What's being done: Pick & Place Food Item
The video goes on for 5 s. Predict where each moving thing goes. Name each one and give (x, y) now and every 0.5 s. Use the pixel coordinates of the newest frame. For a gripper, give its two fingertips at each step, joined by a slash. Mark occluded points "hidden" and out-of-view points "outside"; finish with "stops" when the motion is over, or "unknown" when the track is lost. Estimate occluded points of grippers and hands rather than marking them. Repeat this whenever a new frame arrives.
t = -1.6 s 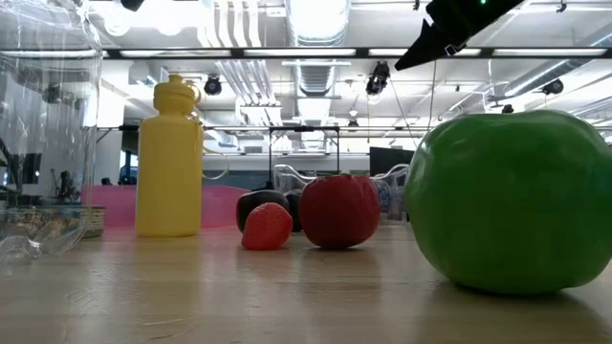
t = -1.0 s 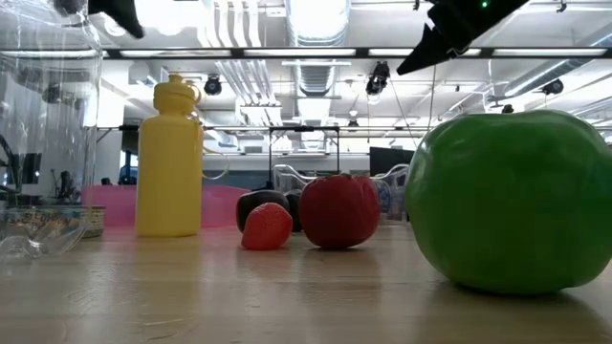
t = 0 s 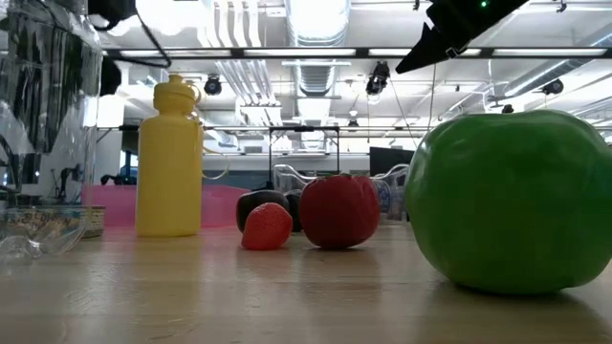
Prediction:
yellow plastic bottle: (169, 161) (171, 161) (172, 161) (176, 160) (182, 160) (187, 160) (187, 160) (191, 160) (204, 160) (231, 160) (252, 159)
dark purple eggplant: (275, 212) (275, 212) (275, 212) (275, 212) (275, 212) (275, 212) (275, 212) (275, 212) (276, 212) (284, 213) (292, 214)
robot's left gripper: (44, 154)/(44, 154) (37, 170)/(37, 170) (63, 182)/(63, 182) (88, 189)/(88, 189) (75, 158)/(75, 158) (102, 142)/(102, 142) (138, 122)/(138, 122) (156, 149)/(156, 149) (176, 157)/(176, 157) (204, 165)/(204, 165) (228, 155)/(228, 155)

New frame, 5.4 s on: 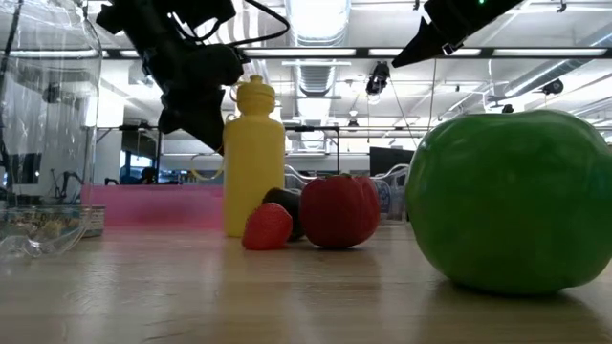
yellow plastic bottle: (254, 161) (254, 161) (262, 161) (287, 161) (306, 161) (325, 161) (344, 161) (353, 161) (364, 161) (380, 161) (384, 161)
dark purple eggplant: (293, 214) (293, 214) (296, 214) (307, 215) stops
red tomato: (339, 211) (339, 211) (339, 211) (346, 211) (348, 212) stops
robot's left gripper: (228, 153)/(228, 153) (203, 156)/(203, 156) (217, 180)/(217, 180) (244, 193)/(244, 193) (270, 184)/(270, 184) (289, 197)/(289, 197) (310, 188)/(310, 188) (323, 176)/(323, 176) (331, 182)/(331, 182) (348, 192)/(348, 192) (311, 159)/(311, 159)

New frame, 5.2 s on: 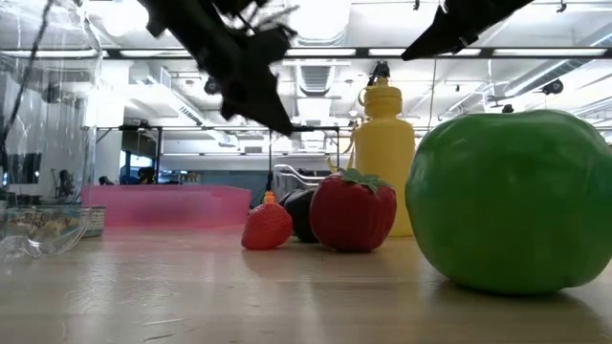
yellow plastic bottle: (384, 161) (384, 161) (384, 161) (384, 161) (384, 161) (384, 162) (385, 162) (385, 161) (387, 148) (401, 118) (428, 93)
robot's left gripper: (290, 131)/(290, 131) (274, 68)/(274, 68) (276, 65)/(276, 65) stops
robot's right gripper: (402, 58)/(402, 58) (407, 51)/(407, 51) (404, 57)/(401, 60) (394, 62)/(388, 69) (378, 72)/(373, 78) (374, 84)/(370, 89) (373, 88)/(372, 91) (374, 88)/(372, 90) (371, 72)/(369, 74) (385, 35)/(385, 39) (419, 32)/(421, 34)

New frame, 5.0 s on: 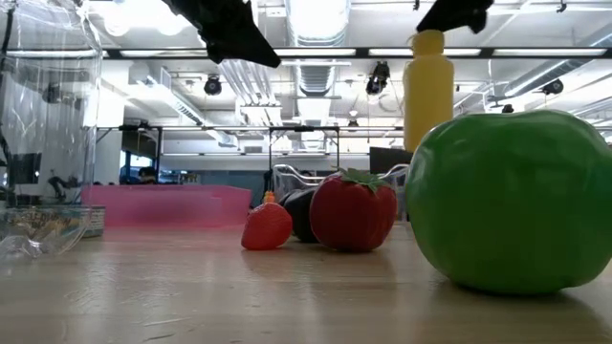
yellow plastic bottle: (428, 93) (471, 85) (499, 105) (505, 131) (508, 149) (507, 154) (507, 160) hidden hidden hidden hidden
robot's right gripper: (419, 32)/(421, 34) (466, 30)/(469, 31) (488, 52)/(492, 52) (498, 84)/(503, 83) (498, 104)/(503, 103) (500, 114)/(505, 114) (496, 115)/(509, 114) (492, 93)/(509, 91) (481, 72)/(494, 73) (455, 68)/(462, 70) (418, 63)/(420, 64)

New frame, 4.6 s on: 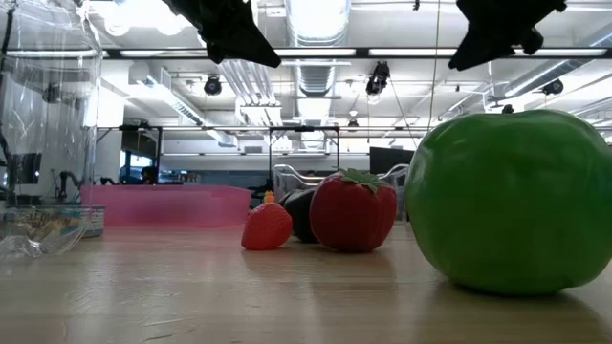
tuna can: (63, 222) (63, 222) (63, 222) (63, 222) (63, 222) (63, 222) (63, 222) (63, 222) (86, 222) (124, 223) (161, 223)
robot's left gripper: (277, 63)/(277, 63) (277, 63)/(277, 63) (277, 63)/(277, 63) (277, 63)/(277, 63) (220, 69)/(221, 69) (146, 111)/(146, 111) (120, 146)/(120, 146) (97, 191)/(97, 191) (99, 209)/(99, 209) (151, 208)/(151, 208) (189, 212)/(189, 212)
robot's right gripper: (449, 66)/(455, 68) (410, 62)/(412, 63) (404, 58)/(404, 58) (388, 71)/(388, 71) (384, 60)/(384, 60) (383, 59)/(383, 59) (383, 58)/(383, 58) stops

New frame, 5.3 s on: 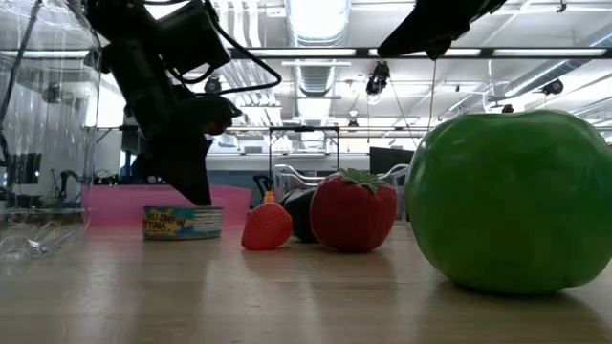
tuna can: (183, 223) (182, 223) (181, 223) (184, 223) (202, 224) (229, 225) (251, 226) (265, 226) stops
red strawberry: (267, 227) (267, 227) (267, 227) (267, 227) (267, 227) (268, 228) (275, 229) stops
robot's left gripper: (203, 214)/(203, 213) (204, 185)/(204, 185) (155, 199)/(155, 199) (155, 218)/(155, 218) (173, 238)/(173, 238) (207, 226)/(207, 226) (240, 227)/(240, 227) (245, 223)/(245, 223) (238, 174)/(238, 174) (239, 143)/(239, 143) (255, 129)/(255, 129)

